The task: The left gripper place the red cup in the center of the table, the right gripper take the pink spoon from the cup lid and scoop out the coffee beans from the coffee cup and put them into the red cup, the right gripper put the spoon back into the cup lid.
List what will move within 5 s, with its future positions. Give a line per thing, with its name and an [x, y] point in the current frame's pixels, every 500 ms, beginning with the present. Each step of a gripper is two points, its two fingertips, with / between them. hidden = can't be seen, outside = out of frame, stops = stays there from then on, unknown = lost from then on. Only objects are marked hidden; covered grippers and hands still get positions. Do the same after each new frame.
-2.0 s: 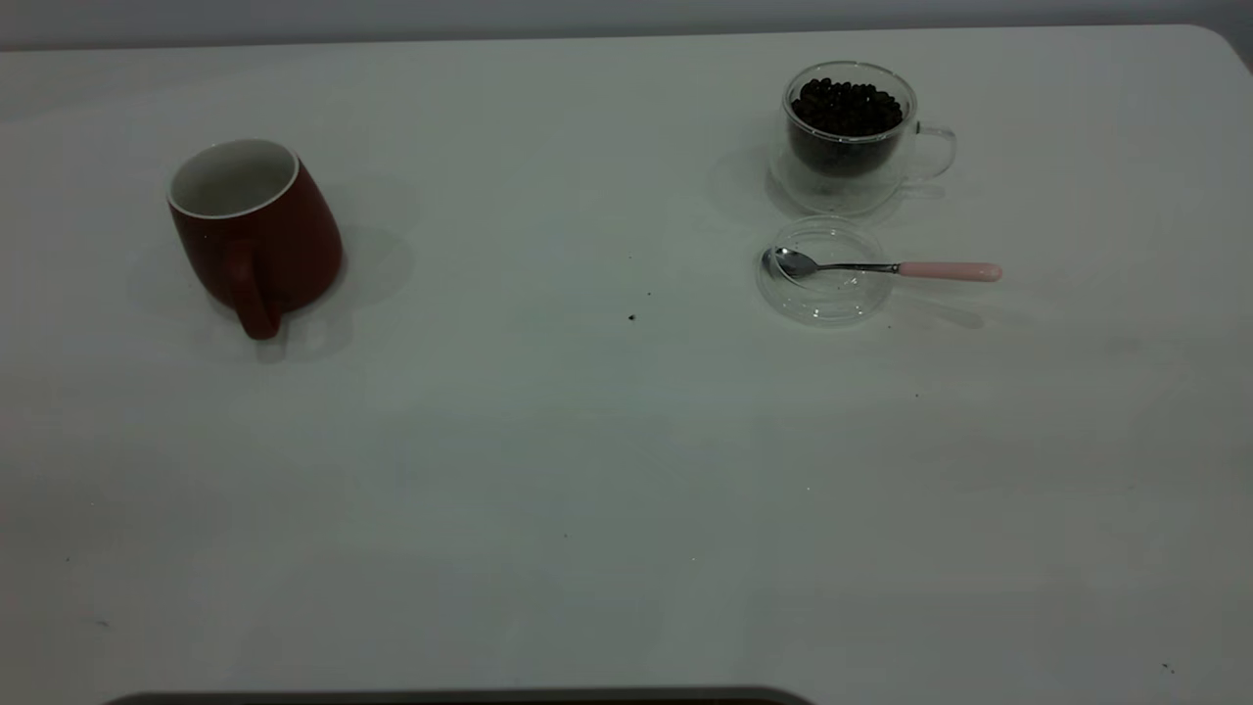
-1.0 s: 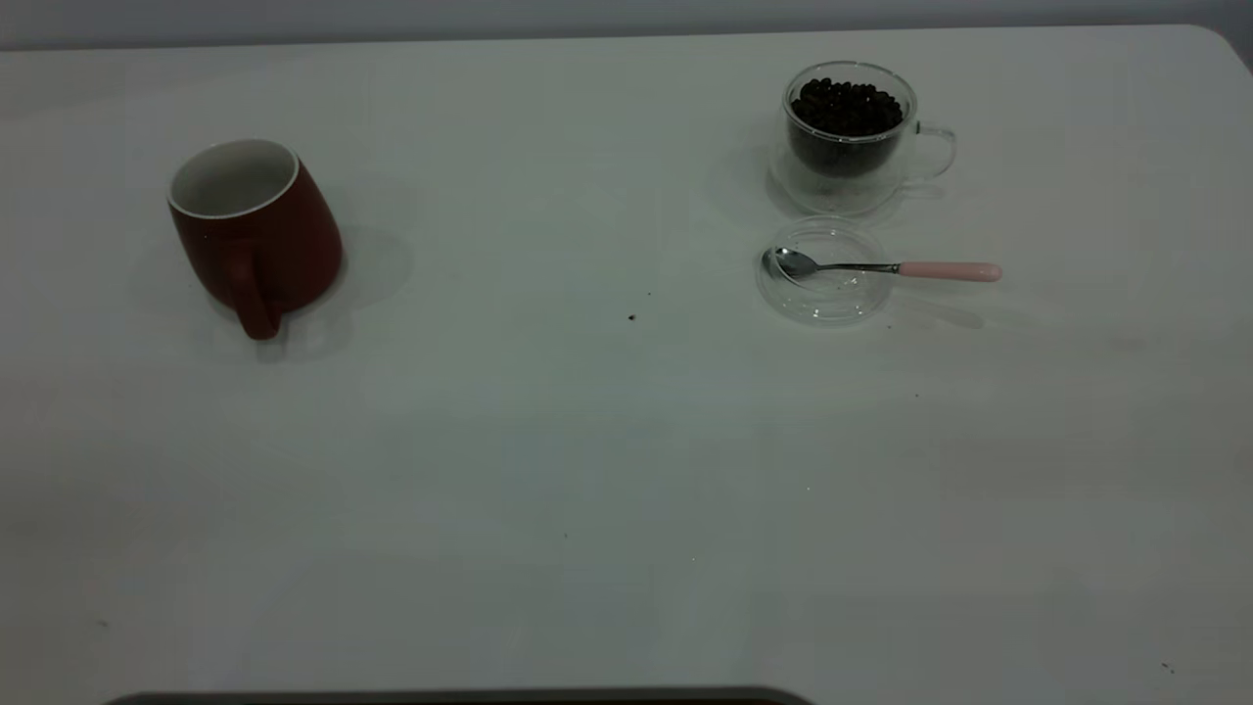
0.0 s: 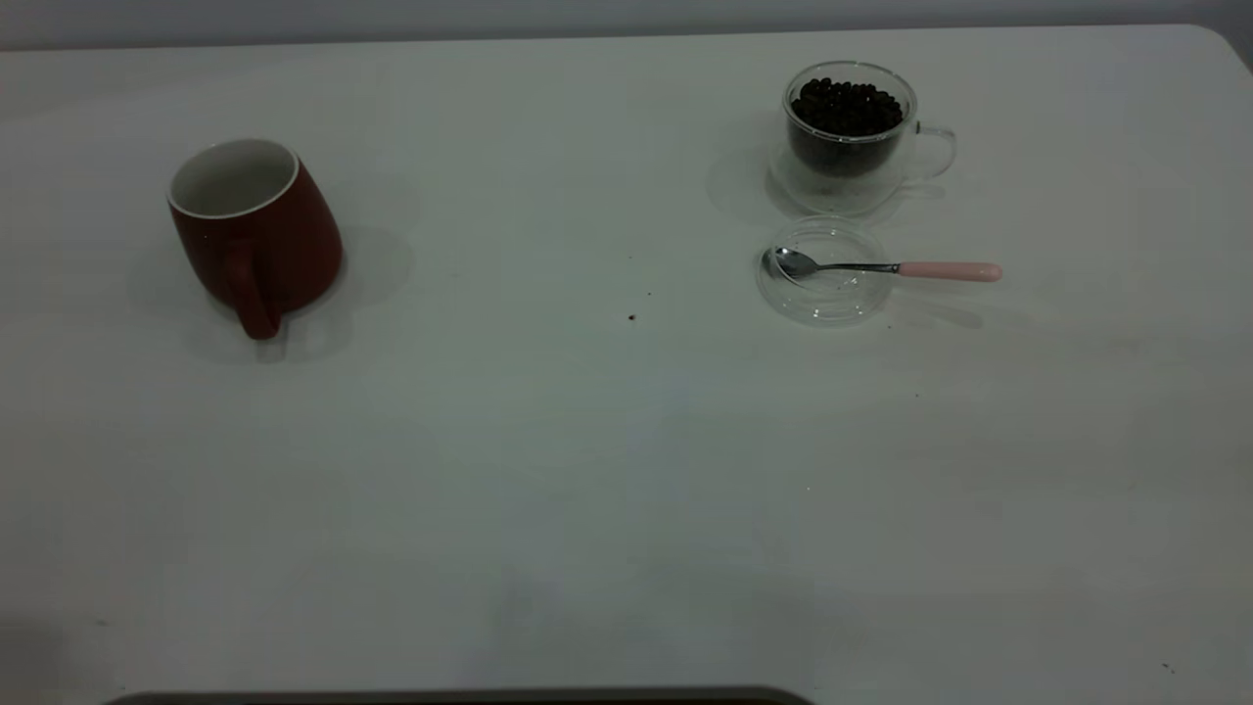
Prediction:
red cup: [256, 229] [256, 229] [256, 229] [256, 229] [256, 229] [408, 224] [534, 220] [572, 221] stops
robot's left gripper: outside outside [56, 150]/[87, 222] [132, 146]/[151, 211] [159, 189]/[166, 254] [304, 201]/[307, 267] [469, 195]/[481, 265] [415, 106]/[461, 165] outside outside outside

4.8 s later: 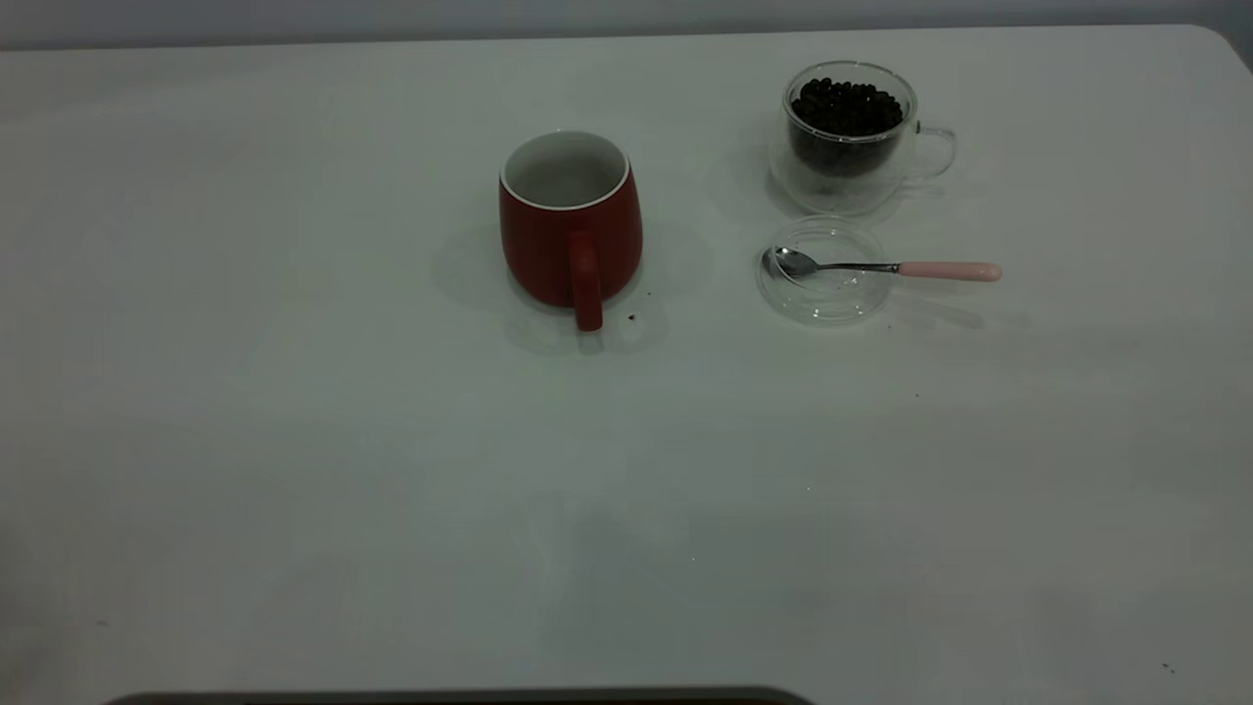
robot's right gripper: outside outside outside outside outside outside outside outside [1051, 54]/[1120, 128] [1013, 180]/[1061, 256] [971, 252]/[1010, 324]

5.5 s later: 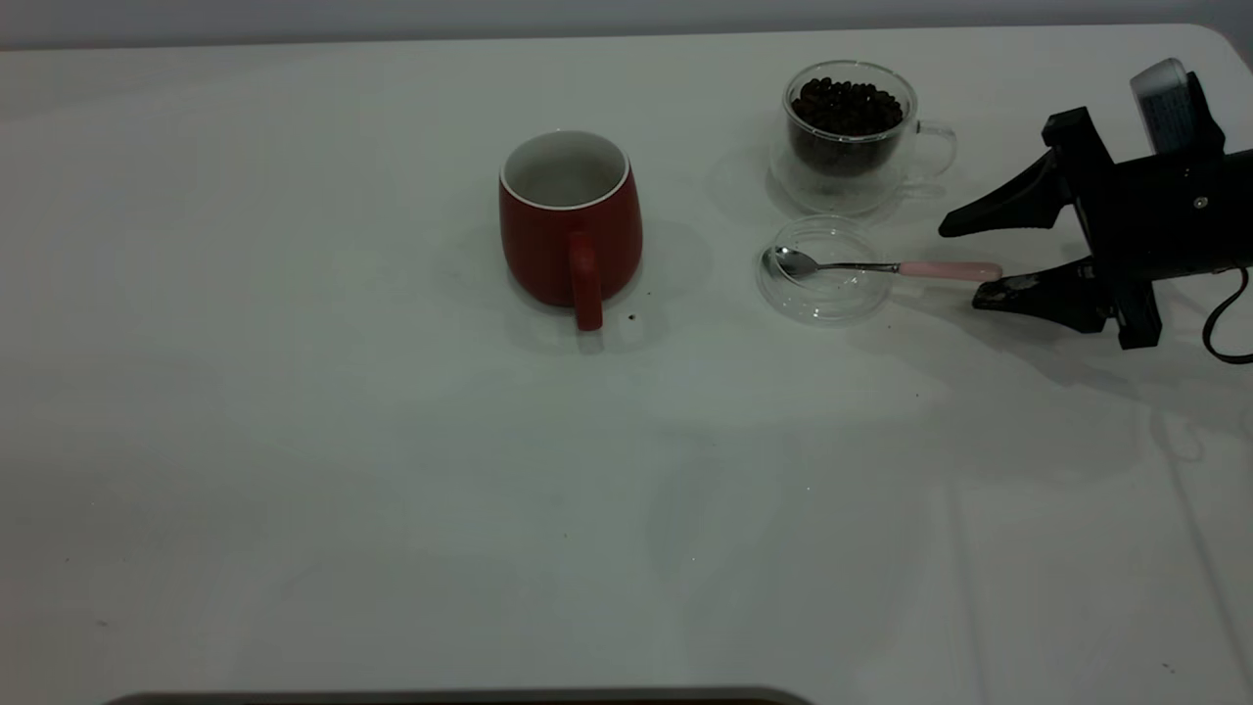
pink-handled spoon: [881, 268] [883, 251] [886, 234] [911, 129] [937, 73] [941, 88] [926, 108] [929, 104] [936, 81] [939, 66] [944, 63]
robot's right gripper: [948, 230]/[979, 298] [946, 231]/[963, 273] [952, 233]/[957, 245] [1003, 122]/[1008, 134] [1052, 17]/[1059, 26] [1031, 67]/[1037, 76] [1007, 92]/[1013, 102] [1013, 84]/[1017, 96] [1030, 62]/[1033, 76] [1032, 83]/[1033, 97] [1048, 85]/[1049, 100]

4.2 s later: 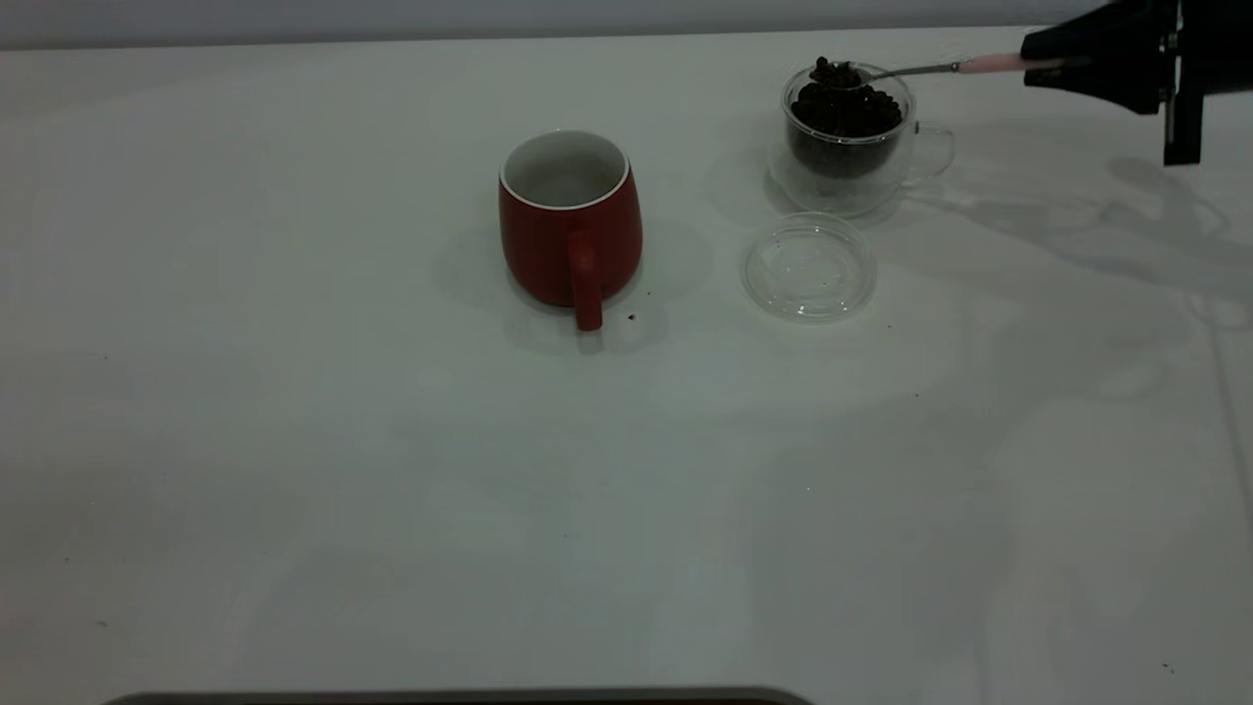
pink-handled spoon: [936, 69] [941, 65] [946, 62] [930, 57] [827, 56] [708, 86] [673, 94] [673, 85] [739, 95] [855, 122] [881, 187]
robot's right gripper: [1030, 61]/[1031, 76] [1045, 82]/[1046, 97] [1048, 88]/[1049, 103] [1036, 39]/[1037, 54] [928, 42]/[931, 57] [799, 64]/[803, 79] [775, 72]/[779, 84] [776, 73]/[779, 79] [801, 47]/[805, 58] [949, 105]/[951, 121] [999, 202]/[1002, 218]

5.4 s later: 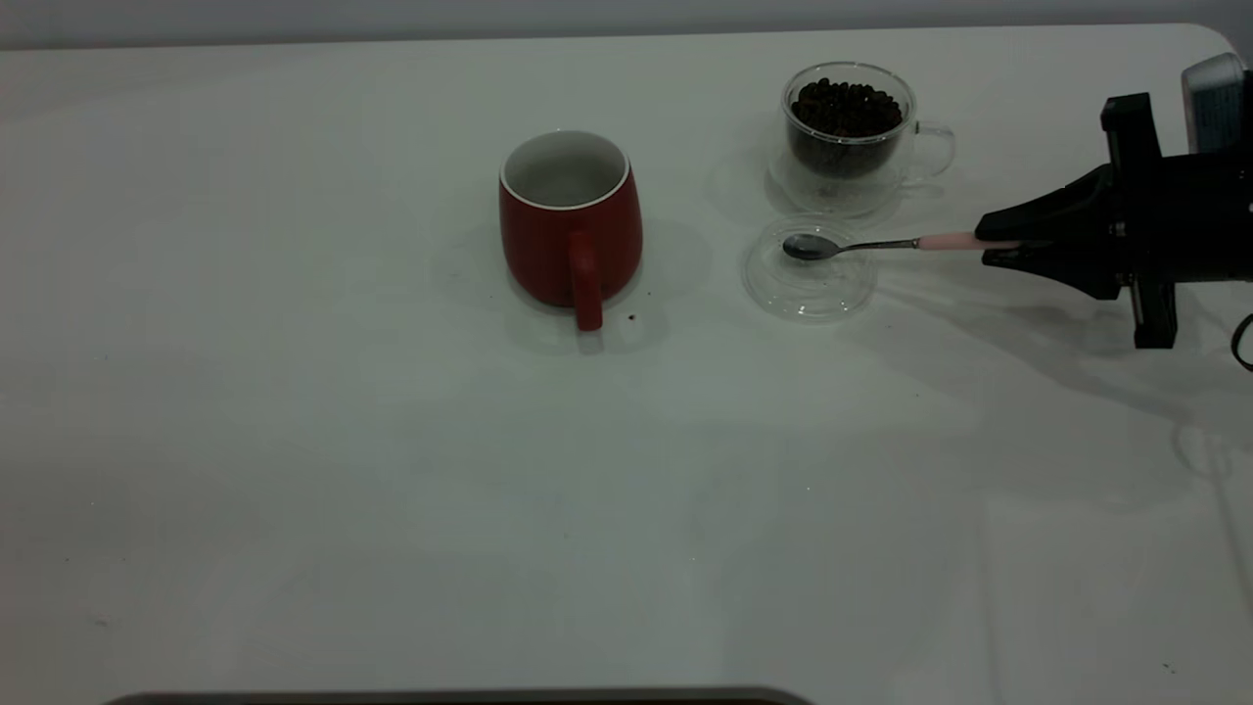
pink-handled spoon: [901, 245] [887, 247] [875, 253] stops
robot's right gripper: [985, 237]/[989, 251] [971, 240]/[975, 254] [952, 248]/[955, 261] [948, 235]/[959, 274] [948, 229]/[965, 289] [1071, 252]/[1101, 312] outside outside outside outside outside

